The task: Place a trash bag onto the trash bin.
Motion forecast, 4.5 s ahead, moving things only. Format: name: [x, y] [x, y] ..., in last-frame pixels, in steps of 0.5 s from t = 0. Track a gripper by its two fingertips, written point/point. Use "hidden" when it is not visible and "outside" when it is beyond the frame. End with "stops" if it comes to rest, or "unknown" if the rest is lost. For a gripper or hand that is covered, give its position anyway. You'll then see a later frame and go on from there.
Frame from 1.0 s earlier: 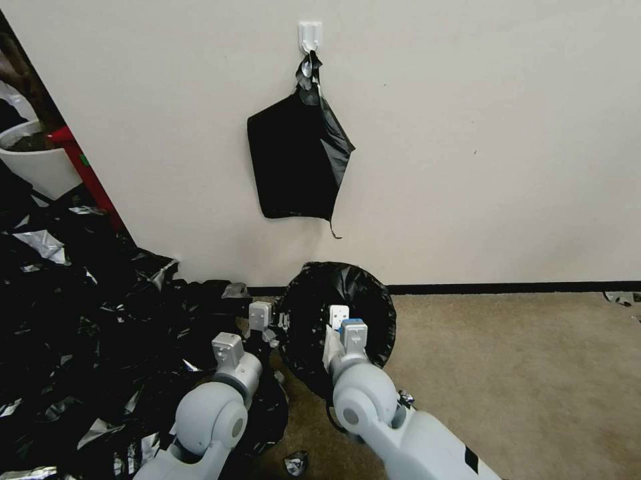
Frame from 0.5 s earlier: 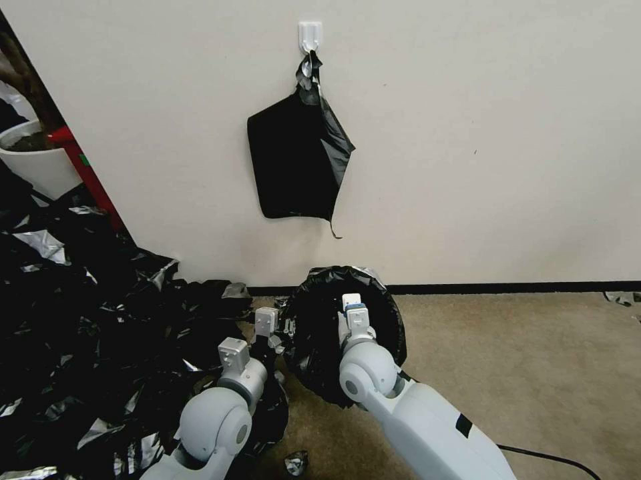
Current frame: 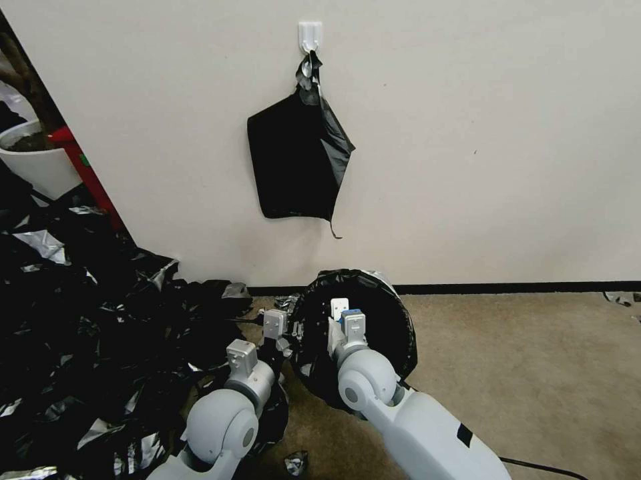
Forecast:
black trash bag: [353, 339] [358, 338] [358, 338] [356, 337] [353, 336] [343, 344] [333, 361] [337, 365] stops
round trash bin: [351, 343] [356, 342] [356, 342] [355, 341] [352, 340] [343, 348] [332, 363] [336, 367] stops
robot's left gripper: [306, 309]/[307, 310] [309, 308]/[310, 308] [310, 307]/[311, 307] [311, 308]/[312, 308] [314, 311]/[315, 311] [297, 317]/[298, 317] [289, 349]/[291, 349] [273, 356]/[296, 351] [214, 258]/[257, 254] [209, 247]/[253, 253]
robot's right gripper: [322, 310]/[321, 310] [344, 318]/[343, 318] [326, 325]/[326, 325] [343, 331]/[343, 331] [343, 321]/[343, 321] [337, 317]/[315, 324] [384, 255]/[334, 265] [388, 264]/[339, 271] [450, 254]/[400, 255] [463, 269]/[414, 267]

